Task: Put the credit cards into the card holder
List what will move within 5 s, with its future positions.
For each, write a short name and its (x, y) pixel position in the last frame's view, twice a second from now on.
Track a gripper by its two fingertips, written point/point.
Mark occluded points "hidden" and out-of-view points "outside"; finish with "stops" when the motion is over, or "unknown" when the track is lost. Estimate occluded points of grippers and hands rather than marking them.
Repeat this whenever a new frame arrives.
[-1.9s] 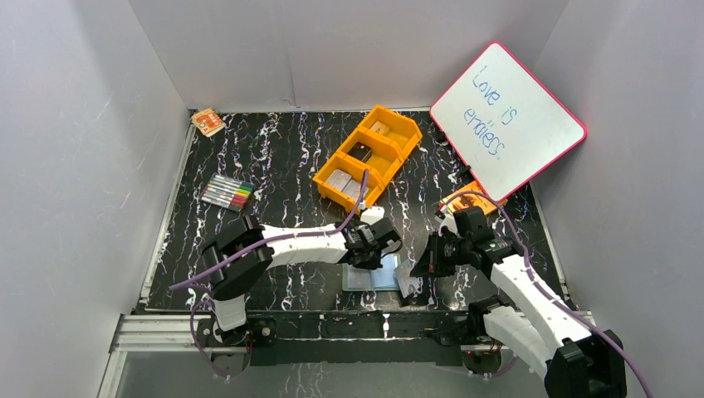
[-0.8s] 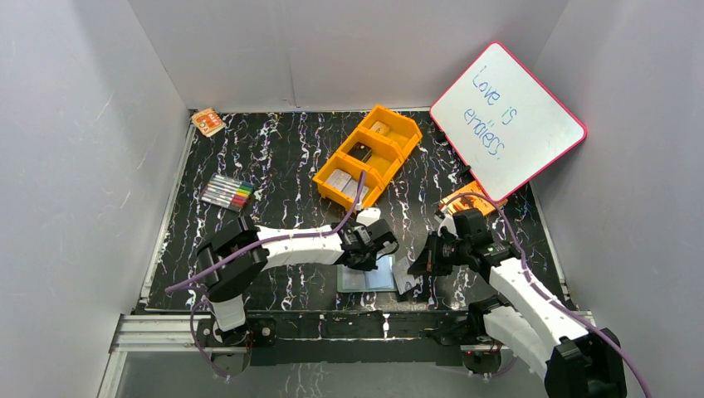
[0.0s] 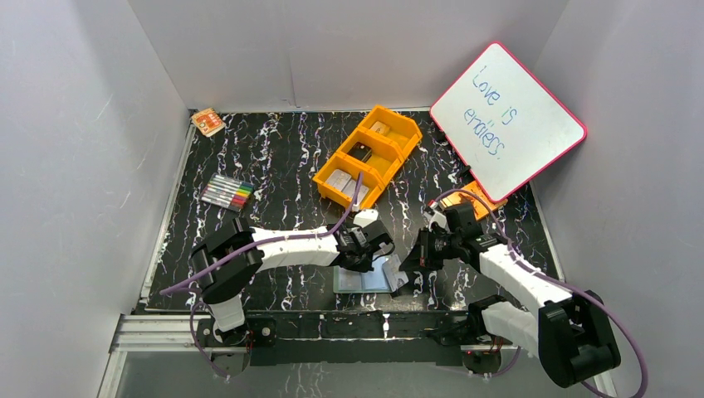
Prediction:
silver credit card: (396, 274) (394, 275) (394, 275) (395, 273) (395, 272) (393, 274) (389, 275) (386, 275) (382, 276) (376, 276) (373, 276)
robot's right gripper: (400, 267)/(400, 267) (399, 269)/(399, 269) (399, 269)/(399, 269) (400, 267)/(400, 267) (398, 263)/(398, 263) (398, 267)/(398, 267) (397, 266)/(397, 266) (396, 269)/(396, 269) (391, 271)/(391, 271) (384, 270)/(384, 270) (378, 270)/(378, 270)

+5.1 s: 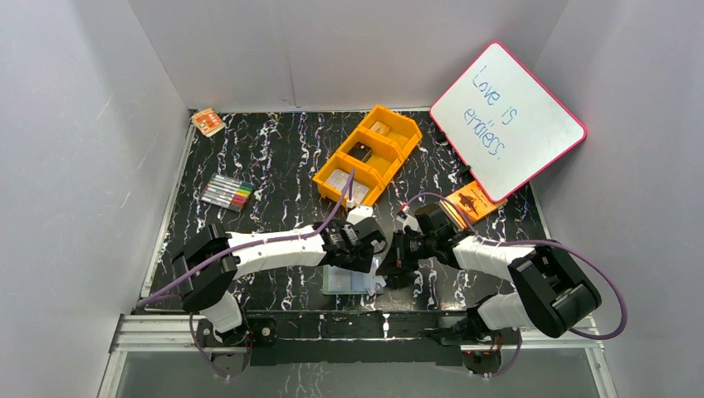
silver credit card: (373, 276) (369, 278) (361, 280) (356, 279) (357, 278) (354, 276) (351, 275) (349, 274) (346, 273) stops
robot's left gripper: (346, 261)/(364, 265) (343, 261)/(360, 264) (333, 257)/(354, 258) (324, 263)/(343, 263) (307, 274)/(323, 272) (306, 285)/(314, 284) (312, 285)/(317, 285) (314, 286)/(318, 285) stops
robot's right gripper: (377, 272)/(377, 272) (374, 272)/(374, 272) (365, 275)/(365, 275) (361, 269)/(361, 269) (360, 270)/(360, 270) (359, 272)/(359, 272) (356, 270)/(356, 270) (354, 269)/(354, 269) (349, 270)/(349, 270) (346, 271)/(346, 271) (343, 271)/(348, 273)

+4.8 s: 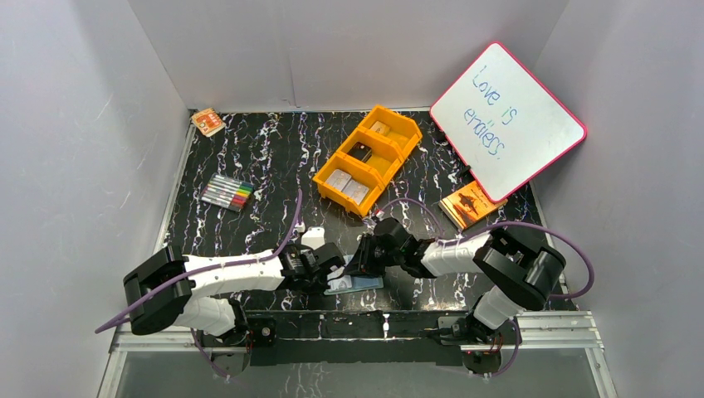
robot's left gripper: (319, 285)/(322, 285) (319, 284)/(322, 284) (318, 281)/(322, 281) (308, 269)/(316, 269) (282, 261)/(304, 255) stops
robot's right gripper: (344, 271)/(348, 273) (341, 272)/(346, 273) (339, 271)/(352, 273) (348, 242)/(365, 242) (369, 177)/(384, 183) (349, 178)/(361, 184) (349, 179)/(359, 187) (343, 182)/(349, 186) (348, 185)/(348, 185) (351, 182)/(351, 182) (357, 180)/(357, 180)

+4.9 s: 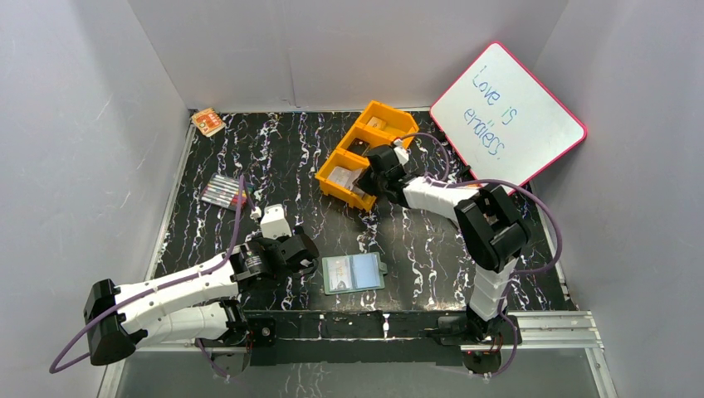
silver credit card: (357, 184) (358, 181) (371, 167) (378, 177) (387, 221) (391, 259) (389, 270) (392, 270) (392, 273) stops
robot's left gripper: (280, 258)/(305, 251) (281, 257)/(306, 250) (279, 254)/(304, 246) (283, 248)/(308, 241) (308, 260)/(338, 258) (339, 264)/(365, 263) (341, 260)/(365, 259) (347, 260)/(364, 260) (353, 263)/(360, 263) stops
robot's right gripper: (356, 182)/(356, 182) (361, 179)/(361, 179) (377, 161)/(377, 161) (390, 182)/(390, 182) (397, 216)/(397, 216) (401, 264)/(401, 264) (398, 268)/(398, 268) (400, 269)/(400, 269) (401, 271)/(401, 271) stops

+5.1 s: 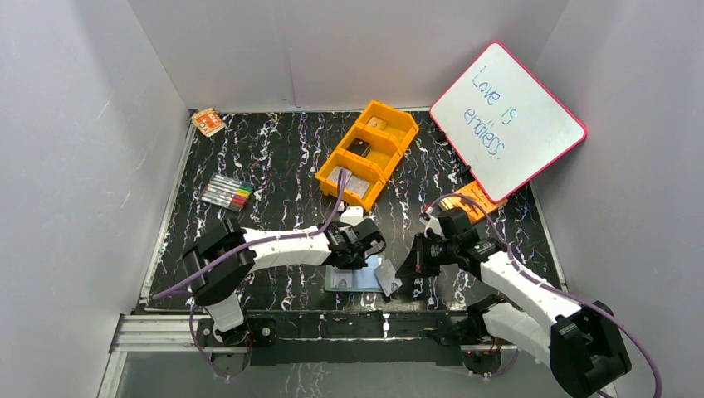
silver credit card: (388, 278) (388, 279) (387, 280) (386, 280) (384, 279) (383, 278) (378, 281) (371, 282) stops
robot's left gripper: (354, 263)/(356, 263) (354, 263)/(356, 263) (354, 264)/(356, 264) (354, 264)/(356, 264) (353, 264)/(356, 264) (346, 265)/(353, 265) (341, 260)/(361, 260) (338, 261)/(362, 259) (337, 256)/(361, 252) (339, 259)/(352, 257) (342, 260)/(349, 259)
robot's right gripper: (396, 274)/(396, 274) (398, 276)/(398, 276) (397, 277)/(397, 277) (400, 275)/(400, 275) (395, 276)/(395, 276) (390, 275)/(390, 275) (384, 277)/(384, 277) (375, 279)/(375, 279) (373, 280)/(373, 280) (373, 280)/(373, 280) (379, 275)/(379, 275)

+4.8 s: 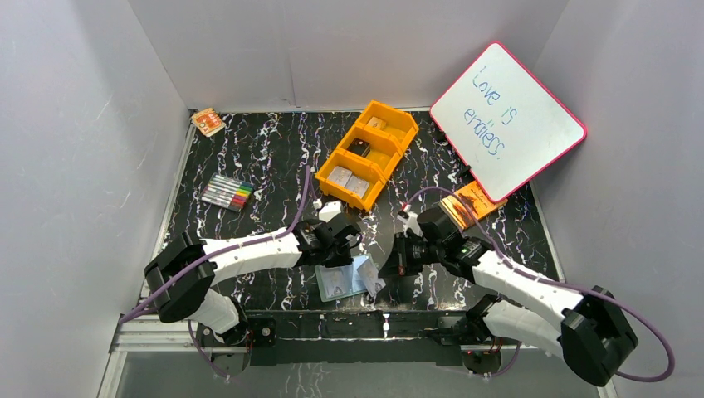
silver credit card: (372, 278) (368, 282) (364, 285) (358, 286) (364, 284) (365, 284) (366, 284) (369, 283) (370, 275) (360, 269) (355, 273)
robot's left gripper: (342, 260)/(349, 259) (341, 261)/(347, 260) (341, 261)/(347, 260) (340, 261)/(348, 260) (337, 260)/(349, 258) (326, 266)/(337, 264) (324, 266)/(343, 264) (323, 266)/(345, 263) (322, 266)/(339, 263) (304, 275)/(318, 272) (311, 281)/(320, 279)
robot's right gripper: (379, 275)/(379, 275) (375, 272)/(375, 272) (370, 279)/(370, 279) (368, 279)/(368, 279) (372, 279)/(372, 279) (373, 279)/(373, 279) (373, 279)/(373, 279) (375, 279)/(375, 279) (383, 271)/(383, 271) (362, 269)/(362, 269) (363, 269)/(363, 269)

